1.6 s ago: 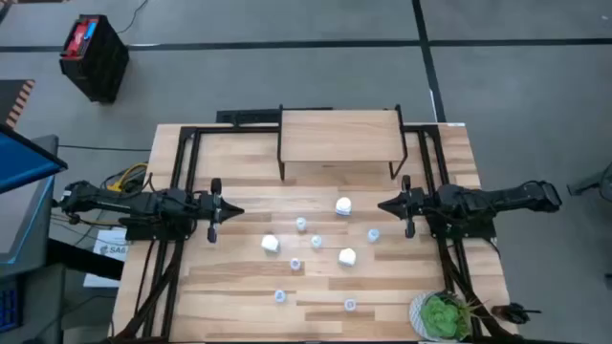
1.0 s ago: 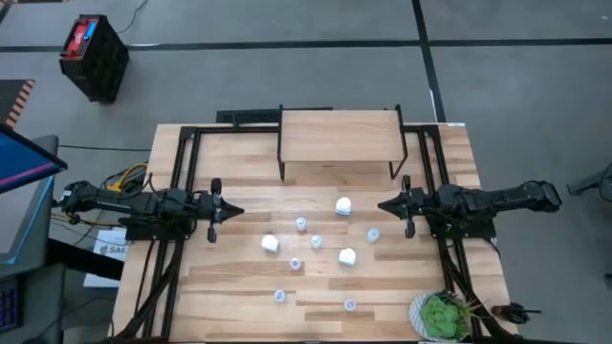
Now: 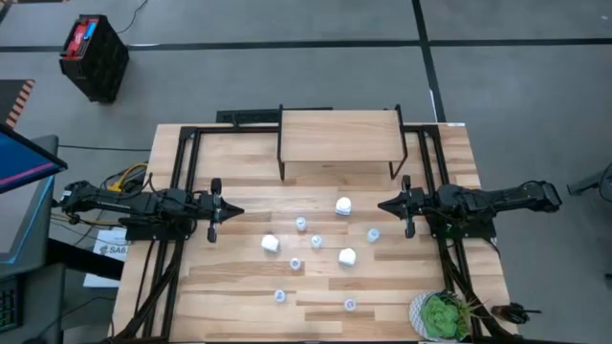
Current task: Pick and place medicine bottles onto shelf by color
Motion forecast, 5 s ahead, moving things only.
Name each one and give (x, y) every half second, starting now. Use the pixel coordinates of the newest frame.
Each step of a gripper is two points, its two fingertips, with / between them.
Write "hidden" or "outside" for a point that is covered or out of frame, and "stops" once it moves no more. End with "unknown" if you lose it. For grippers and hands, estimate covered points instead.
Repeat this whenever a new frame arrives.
robot's left gripper: (245, 211)/(245, 211) (245, 211)/(245, 211) (245, 211)/(245, 211) (244, 198)/(244, 199) (240, 184)/(240, 184) (237, 178)/(237, 178) (238, 180)/(238, 180) (239, 183)/(240, 187) (238, 180)/(240, 192) (254, 187)/(255, 202) (291, 198)/(288, 215)
robot's right gripper: (378, 206)/(377, 204) (378, 206)/(377, 204) (377, 206)/(377, 204) (381, 198)/(381, 196) (381, 199)/(381, 197) (380, 201)/(380, 199) (382, 197)/(382, 195) (389, 203)/(387, 194) (394, 202)/(389, 188) (394, 198)/(393, 186) (379, 208)/(379, 196)

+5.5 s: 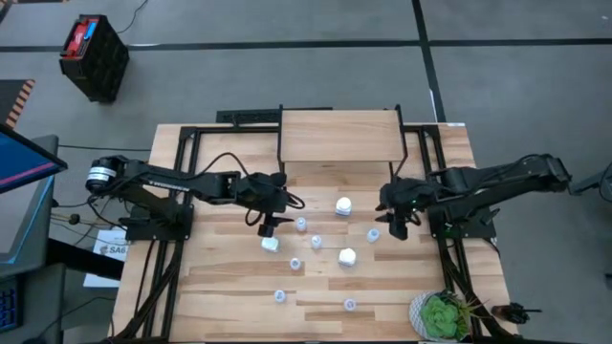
robot's right gripper: (375, 221)/(376, 211) (375, 235)/(377, 225) (371, 240)/(374, 225) (372, 243)/(375, 228) (370, 242)/(372, 229) (371, 237)/(372, 230) (364, 190)/(364, 182) (374, 118)/(377, 111) (377, 123)/(381, 117) (374, 123)/(381, 114) (371, 114)/(379, 102)

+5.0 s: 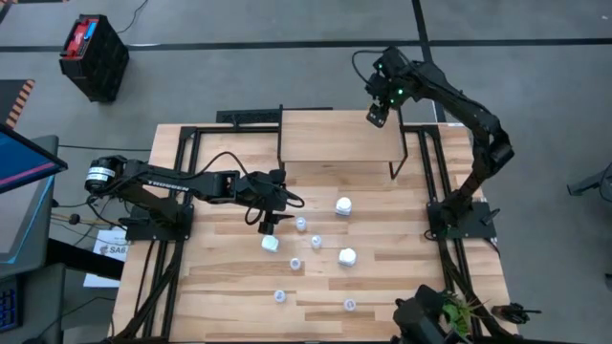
large white bottle with blue label: (343, 206) (343, 206) (343, 206) (343, 206) (343, 206) (343, 206) (343, 206) (343, 206) hidden hidden (330, 177)
robot's right gripper: (371, 114)/(379, 102) (375, 125)/(384, 113) (375, 170)/(378, 154) (389, 202)/(393, 187) (362, 215)/(367, 201) (346, 208)/(352, 194) (340, 209)/(346, 195) (340, 211)/(346, 196) (339, 214)/(344, 200) (337, 211)/(339, 203) (327, 180)/(329, 170)

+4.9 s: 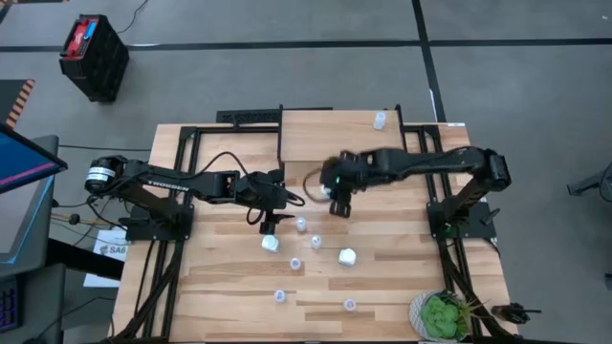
large white bottle with blue label: (328, 188) (336, 134) (321, 116) (313, 114) stops
robot's left gripper: (297, 200)/(294, 215) (297, 200)/(294, 215) (297, 200)/(295, 215) (297, 200)/(294, 215) (297, 200)/(294, 215) (297, 200)/(294, 215) (297, 200)/(294, 215) (297, 200)/(295, 215) (282, 209)/(279, 224) (265, 227)/(262, 243) (275, 233)/(270, 252)
robot's right gripper: (328, 193)/(330, 182) (336, 131)/(340, 121) (321, 117)/(325, 108) (314, 117)/(317, 108) (313, 119)/(317, 109) (312, 119)/(317, 106) (317, 116)/(322, 103) (338, 159)/(340, 144) (360, 187)/(359, 168) (384, 200)/(387, 182) (381, 209)/(384, 192)

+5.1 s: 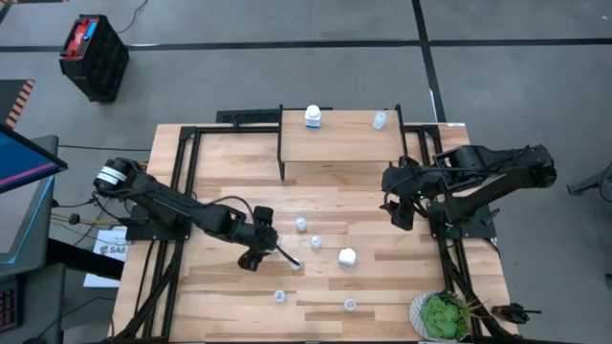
large white bottle with blue label: hidden hidden (291, 218) (305, 150) (310, 132) (312, 134) (314, 135) (316, 134) hidden hidden hidden
robot's left gripper: (276, 233)/(271, 251) (277, 237)/(273, 250) (290, 213)/(286, 222) (307, 131)/(306, 140) (317, 125)/(316, 134) (314, 131)/(314, 140) (315, 128)/(315, 140) (321, 124)/(320, 139) (324, 120)/(324, 136) (314, 143)/(310, 159) (310, 139)/(308, 153)

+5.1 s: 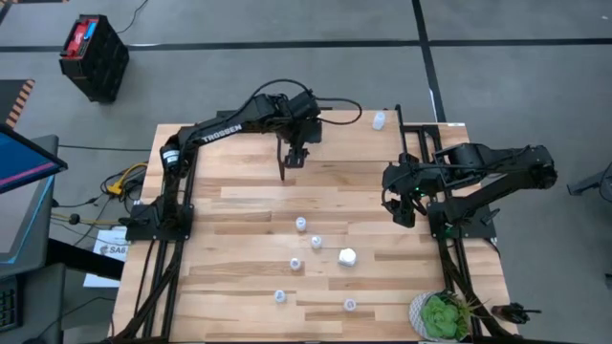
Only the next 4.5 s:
robot's left gripper: (310, 140)/(308, 154) (310, 144)/(309, 157) (309, 139)/(307, 153) (306, 136)/(305, 150) (309, 149)/(306, 162) (293, 172)/(290, 186) (302, 200)/(296, 213) (286, 202)/(280, 215) (258, 207)/(253, 220) (258, 200)/(255, 214)
robot's right gripper: (381, 206)/(384, 189) (381, 206)/(384, 189) (381, 206)/(384, 189) (381, 206)/(384, 189) (381, 206)/(384, 189) (377, 209)/(380, 193) (390, 216)/(395, 200) (371, 248)/(373, 232) (367, 258)/(370, 243) (355, 279)/(357, 264)

